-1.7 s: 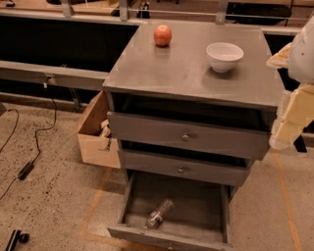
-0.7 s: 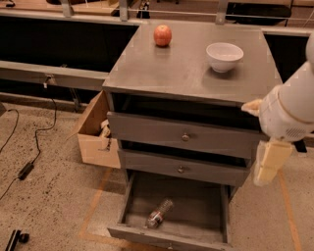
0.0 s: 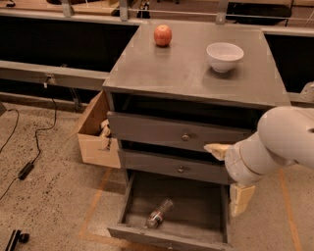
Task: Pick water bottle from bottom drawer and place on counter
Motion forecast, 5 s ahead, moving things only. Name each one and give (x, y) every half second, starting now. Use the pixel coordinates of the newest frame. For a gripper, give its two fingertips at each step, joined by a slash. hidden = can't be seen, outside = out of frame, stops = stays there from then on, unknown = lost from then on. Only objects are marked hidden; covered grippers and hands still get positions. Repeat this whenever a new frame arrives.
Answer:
robot gripper: (205, 148)/(234, 215) (197, 151)/(230, 215) (182, 160)/(219, 213) (165, 173)/(206, 212) (156, 186)/(199, 215) (154, 190)/(196, 216) (154, 191)/(194, 217) (153, 191)/(190, 218) (151, 194)/(185, 221) (146, 197)/(177, 224) (145, 201)/(175, 226)

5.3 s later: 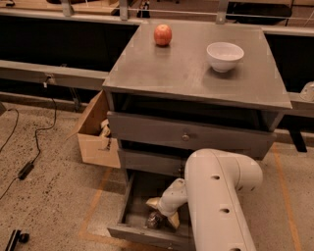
clear plastic water bottle: (159, 213) (159, 213) (159, 214) (162, 213) (166, 209) (175, 208) (184, 213) (194, 207) (202, 194) (207, 182) (205, 169)
robot gripper: (147, 202)/(176, 227) (148, 205)/(174, 227) (152, 210)/(166, 223) (154, 208)/(167, 219) (160, 202)/(174, 214) (169, 200)/(182, 215) (180, 202)/(191, 222) (191, 195)/(200, 218) (199, 182)/(206, 206) (204, 169)/(210, 193) (202, 156)/(206, 181)

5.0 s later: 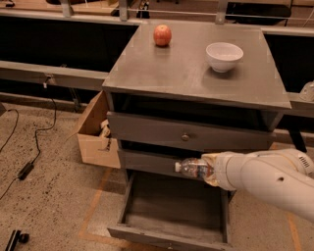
clear plastic water bottle: (205, 169) (212, 137) (220, 101) (219, 94) (213, 94) (213, 84) (215, 74) (215, 72) (216, 73) (221, 75) (224, 76)
robot gripper: (202, 156)/(206, 181) (209, 124)/(210, 150) (217, 86)/(215, 115) (215, 80)/(213, 109) (210, 80)/(210, 107) (209, 70)/(211, 97) (211, 60)/(214, 87) (212, 58)/(215, 86) (212, 58)/(217, 89) (211, 42)/(219, 102) (207, 39)/(214, 105)

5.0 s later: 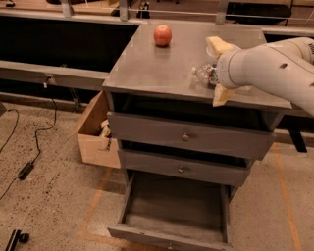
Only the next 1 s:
robot gripper: (207, 39)/(214, 105) (220, 43)/(221, 110) (248, 47)/(235, 115)

